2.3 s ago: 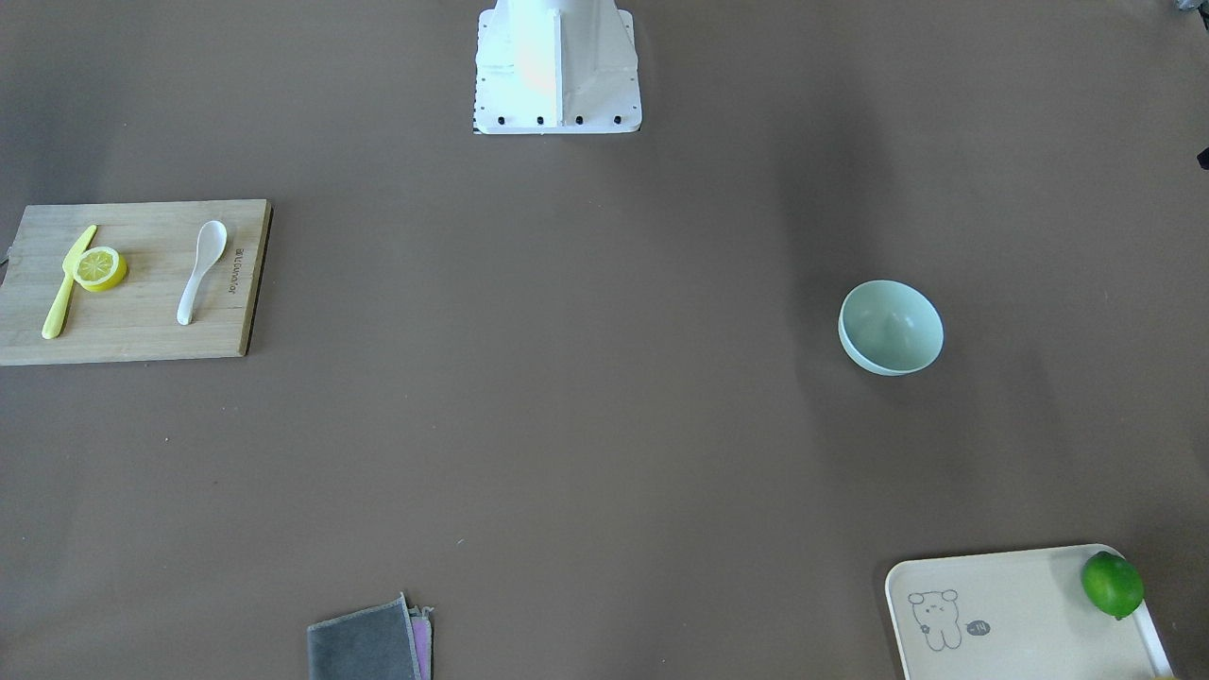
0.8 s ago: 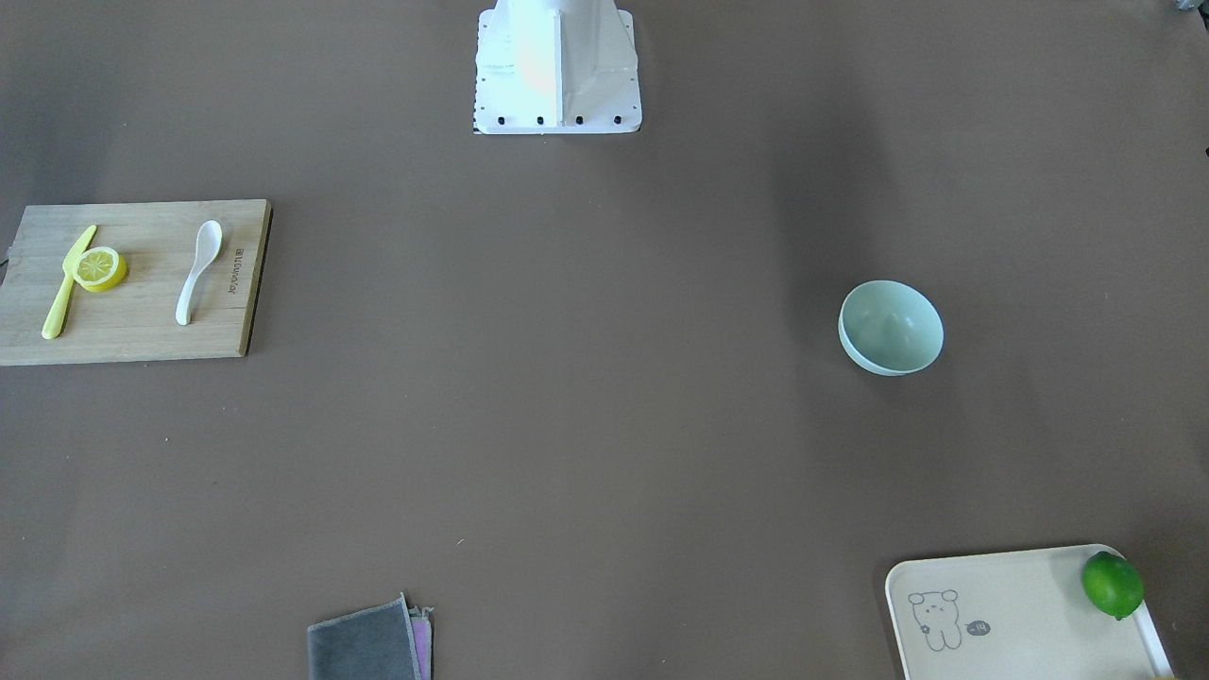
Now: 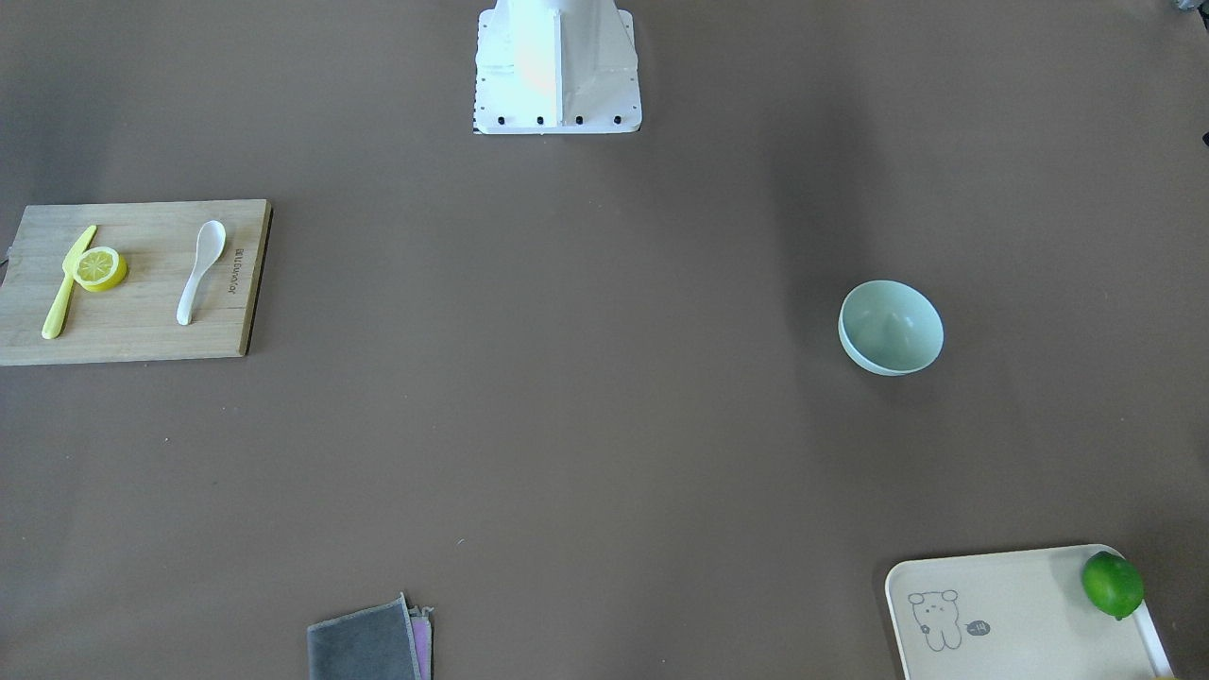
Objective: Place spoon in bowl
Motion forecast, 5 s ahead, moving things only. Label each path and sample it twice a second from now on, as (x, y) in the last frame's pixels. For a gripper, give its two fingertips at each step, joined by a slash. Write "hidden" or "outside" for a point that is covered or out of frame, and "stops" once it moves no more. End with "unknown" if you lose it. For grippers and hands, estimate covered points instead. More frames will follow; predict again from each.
pale green bowl: (892, 327) (892, 327) (892, 327) (892, 327) (892, 327) (892, 327) (892, 327) (892, 327) (890, 326) (874, 322) (777, 300)
robot's left gripper: outside outside outside/(1201, 150) (1182, 217)/(1115, 195) (1074, 277)/(1008, 258) (1011, 314)/(951, 292) (974, 335)/(921, 315) (954, 339)/(922, 327) (948, 343)/(926, 334) (926, 340)/(923, 339) (842, 319)/(839, 318)
robot's right gripper: outside outside outside outside (53, 256)/outside (122, 266)/(55, 291) (138, 268)/(71, 294) (140, 268)/(73, 292) (140, 268)/(74, 291) (142, 269)/(76, 288) (171, 275)/(106, 281)

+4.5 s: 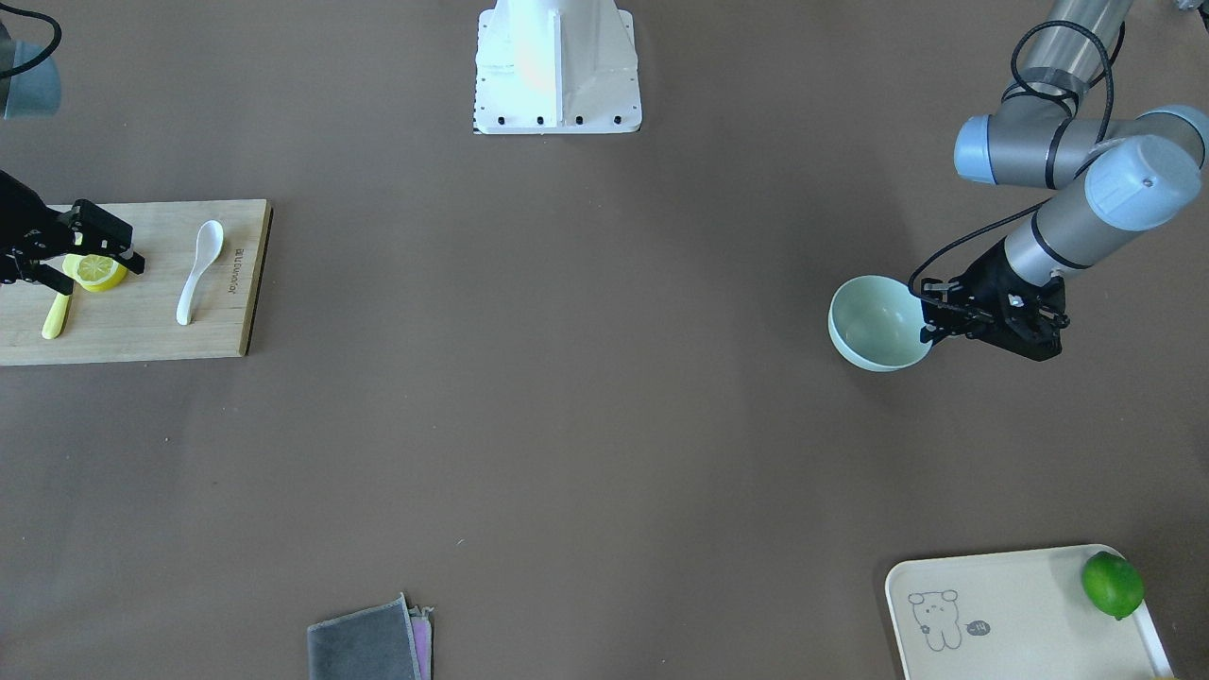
pale green bowl: (880, 323) (783, 301) (686, 280) (591, 259) (572, 260) stops
white spoon: (200, 266) (200, 266) (200, 266) (200, 266) (200, 266) (200, 266) (200, 266) (200, 266) (201, 265) (204, 263) (307, 250)
robot's left gripper: (928, 339)/(925, 338) (850, 322)/(847, 321) (706, 283)/(703, 282) (623, 266)/(621, 266) (607, 272)/(604, 271) (604, 269)/(602, 268) (605, 265)/(602, 264) (623, 272)/(603, 268) (654, 259)/(592, 246) (666, 259)/(603, 246) (783, 246)/(718, 226)
robot's right gripper: (141, 269)/(75, 289) (168, 275)/(103, 282) (193, 274)/(129, 276) (203, 279)/(142, 278) (210, 294)/(152, 290) (212, 294)/(160, 289) (215, 292)/(167, 288) (214, 291)/(172, 287) (212, 290)/(182, 288) (207, 288)/(196, 287) (264, 277)/(253, 276)

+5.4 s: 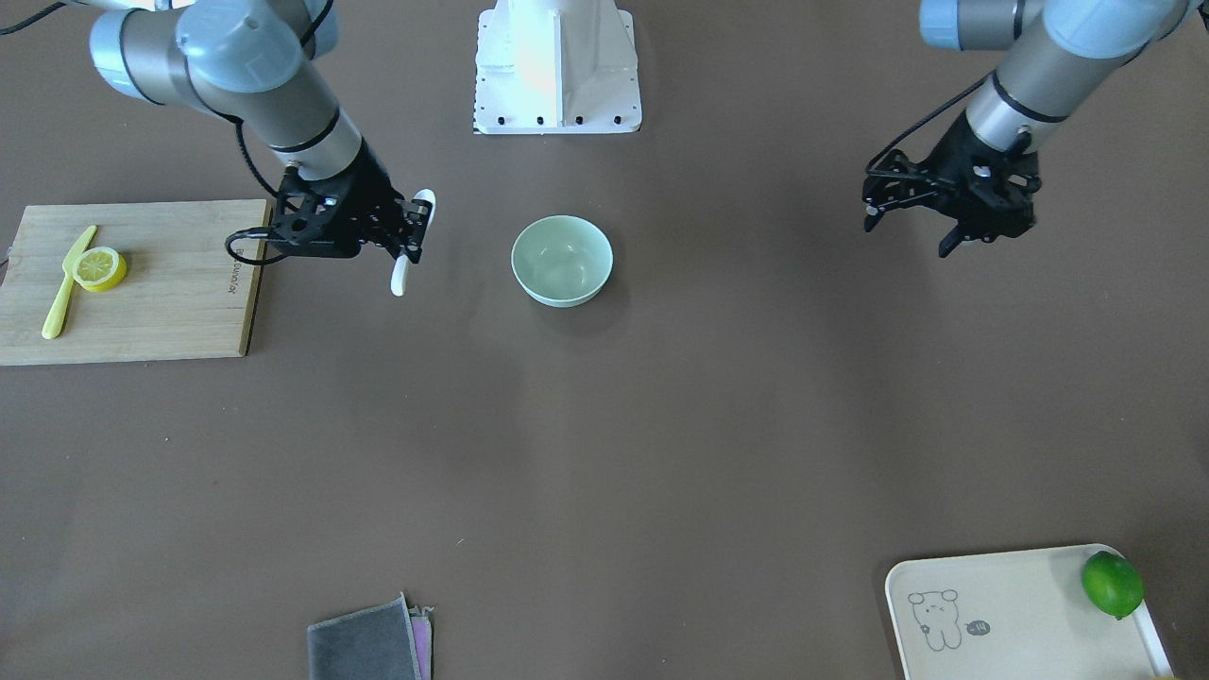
white spoon: (414, 238) (460, 253) (506, 268) (552, 283) stops
robot's left gripper: (936, 252)/(868, 229) (1063, 249)/(992, 222) (1068, 250)/(997, 222) (1070, 253)/(998, 225) (1146, 265)/(1070, 237) outside/(1196, 249) outside outside/(1193, 219) outside outside outside
robot's right gripper: (416, 261)/(404, 260) (538, 273)/(526, 272) (561, 275)/(549, 274) (525, 283)/(469, 277) (331, 263)/(262, 263) (107, 280)/(28, 288) outside outside outside outside outside

